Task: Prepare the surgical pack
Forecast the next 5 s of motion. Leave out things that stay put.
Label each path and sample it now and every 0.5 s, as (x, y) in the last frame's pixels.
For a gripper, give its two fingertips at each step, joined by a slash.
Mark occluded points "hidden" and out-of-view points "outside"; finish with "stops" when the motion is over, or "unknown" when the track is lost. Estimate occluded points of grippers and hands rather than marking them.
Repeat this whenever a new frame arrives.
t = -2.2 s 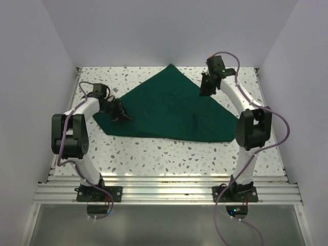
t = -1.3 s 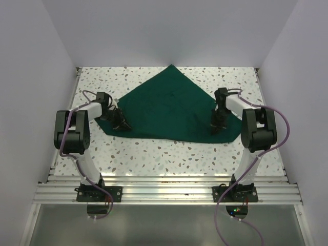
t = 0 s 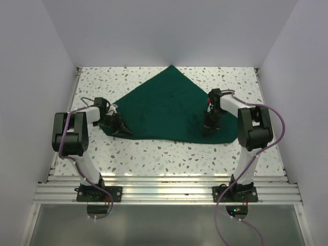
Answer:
dark green surgical drape: (170, 111) (170, 111) (170, 111) (170, 111) (170, 111) (170, 111) (176, 109) (181, 109) (183, 110) stops
robot's left gripper: (130, 134)/(132, 132) (138, 129)/(140, 128) (129, 133)/(130, 131) (106, 132)/(111, 126) (94, 123)/(102, 117) (102, 119)/(102, 119) (121, 98)/(121, 98) (167, 106)/(167, 106) (179, 110)/(179, 110) (181, 112)/(181, 112) (182, 115)/(187, 114)

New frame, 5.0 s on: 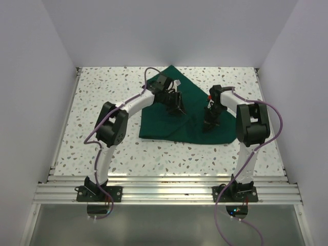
dark green surgical drape: (183, 110) (183, 110) (183, 110) (183, 110) (183, 110) (183, 110) (183, 110) (178, 109) (169, 105) (166, 107) (166, 107)
robot's left gripper: (182, 115)/(187, 114) (155, 107)/(159, 106) (152, 128)/(152, 128) (146, 137)/(146, 137) (146, 125)/(149, 124) (155, 125)/(157, 125) (160, 124)/(162, 124) (152, 116)/(154, 116) (133, 118)/(135, 117) (136, 123)/(137, 122) (137, 123)/(138, 123)
robot's right gripper: (203, 132)/(204, 132) (199, 120)/(199, 120) (183, 118)/(183, 118) (189, 120)/(189, 120) (226, 108)/(236, 114) (241, 122)/(251, 129) (240, 125)/(243, 128) (225, 107)/(225, 107) (172, 88)/(172, 88) (147, 99)/(147, 99) (142, 104)/(142, 104)

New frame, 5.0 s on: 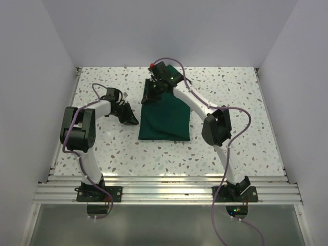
robot's left gripper: (137, 123)/(138, 123) (136, 124)/(138, 122) (131, 118)/(135, 116) (148, 108)/(149, 107) (151, 118)/(152, 118) (153, 119)/(154, 119) (152, 101)/(153, 100) (153, 106)/(154, 105) (152, 97)/(153, 97) (152, 85)/(153, 84) (139, 80)/(141, 76)
robot's right gripper: (142, 103)/(142, 103) (141, 108)/(141, 108) (141, 111)/(150, 112) (159, 122)/(159, 122) (168, 141)/(168, 141) (177, 132)/(177, 132) (182, 116)/(182, 116) (180, 109)/(180, 109) (179, 101)/(179, 101) (182, 86)/(183, 87) (192, 77)/(196, 83)

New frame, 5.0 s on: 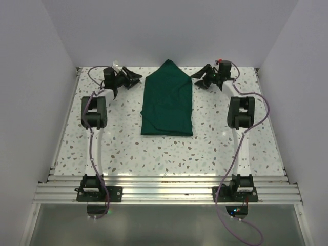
dark green surgical drape: (168, 101) (167, 101) (167, 102) (168, 102) (169, 103) (168, 103) (168, 103) (167, 103) (167, 102) (164, 113) (163, 121)
robot's left gripper: (140, 80)/(142, 77) (148, 80)/(151, 77) (149, 78)/(149, 78) (145, 70)/(145, 70) (146, 79)/(149, 77) (146, 79)/(151, 76) (150, 80)/(154, 77) (151, 80)/(151, 80) (146, 75)/(146, 75) (143, 93)/(143, 93) (143, 118)/(143, 118)
robot's right gripper: (191, 77)/(194, 83) (185, 78)/(189, 83) (184, 81)/(184, 81) (185, 75)/(186, 75) (185, 77)/(185, 78) (185, 83)/(185, 84) (185, 84)/(185, 85) (185, 84)/(185, 84) (188, 79)/(188, 79) (184, 93)/(185, 93) (185, 115)/(185, 116)

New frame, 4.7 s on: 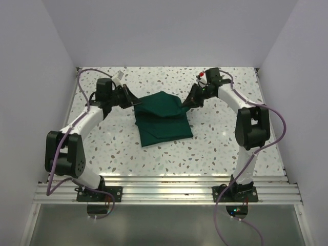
dark green surgical drape: (162, 118) (164, 124) (166, 128) (166, 128) (166, 128) (166, 128) (166, 129) (166, 134) stops
robot's left gripper: (141, 102)/(141, 102) (142, 129)/(143, 129) (137, 127)/(142, 126) (132, 121)/(137, 120) (132, 123)/(137, 121) (132, 122)/(136, 121) (128, 116)/(132, 114) (131, 117)/(134, 115) (147, 121)/(149, 119) (150, 122)/(151, 121) (140, 117)/(141, 116)
robot's right gripper: (182, 107)/(183, 107) (185, 119)/(188, 121) (179, 104)/(190, 109) (167, 98)/(176, 100) (156, 108)/(164, 109) (157, 107)/(158, 107) (162, 111)/(162, 111) (168, 141)/(176, 142) (184, 110)/(189, 113) (182, 120)/(182, 120) (183, 113)/(184, 114)

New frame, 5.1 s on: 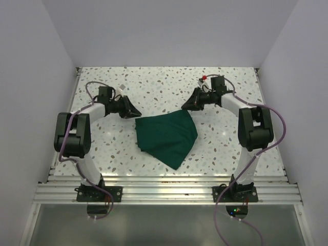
dark green surgical drape: (167, 136) (167, 137) (166, 137) (166, 137) (166, 137) (165, 133) (164, 126) (162, 121) (159, 120) stops
robot's left gripper: (140, 115)/(141, 114) (141, 116)/(142, 116) (145, 119)/(147, 118) (131, 126)/(132, 125) (126, 137)/(129, 136) (128, 130)/(133, 129) (150, 129)/(157, 131) (158, 135)/(165, 140) (152, 132)/(157, 136) (156, 131)/(156, 131) (161, 127)/(161, 127)
robot's right gripper: (182, 108)/(182, 109) (182, 112)/(182, 113) (189, 123)/(189, 123) (195, 143)/(196, 144) (194, 153)/(195, 154) (185, 123)/(186, 124) (196, 122)/(207, 132) (199, 135)/(212, 144) (199, 137)/(211, 146) (192, 135)/(203, 144) (174, 123)/(175, 124)

